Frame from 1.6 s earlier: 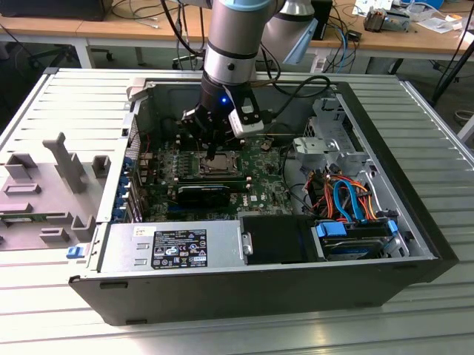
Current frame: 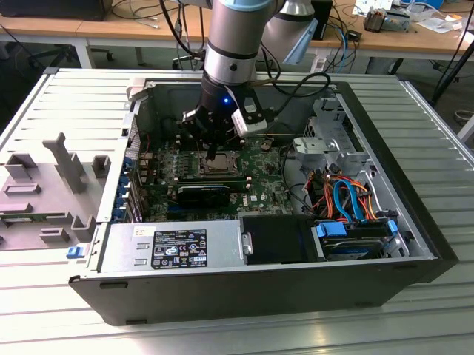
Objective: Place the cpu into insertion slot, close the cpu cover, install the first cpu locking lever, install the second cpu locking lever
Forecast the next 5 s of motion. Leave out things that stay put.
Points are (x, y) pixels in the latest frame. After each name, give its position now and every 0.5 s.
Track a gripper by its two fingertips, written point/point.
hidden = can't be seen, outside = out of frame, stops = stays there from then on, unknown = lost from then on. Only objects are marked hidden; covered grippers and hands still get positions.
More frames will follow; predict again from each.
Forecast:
gripper: (212, 158)/(211, 158) (215, 158)/(215, 158) (222, 158)/(222, 158) (222, 158)/(222, 158) (222, 158)/(222, 158) (221, 156)/(221, 156) (218, 155)/(218, 155) (213, 155)/(212, 155) (207, 154)/(206, 154) (200, 152)/(199, 152) (198, 149)/(197, 149)

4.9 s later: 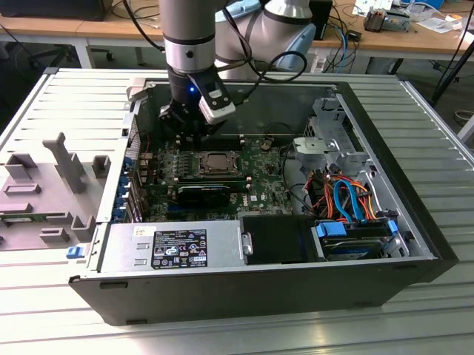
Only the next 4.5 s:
gripper: (198, 150)/(198, 150) (194, 146)/(194, 146) (191, 144)/(191, 144) (190, 139)/(190, 139) (188, 135)/(188, 135) (189, 128)/(188, 128) (189, 129)/(188, 129) (190, 131)/(189, 131) (192, 131)/(192, 131) (195, 131)/(195, 131)

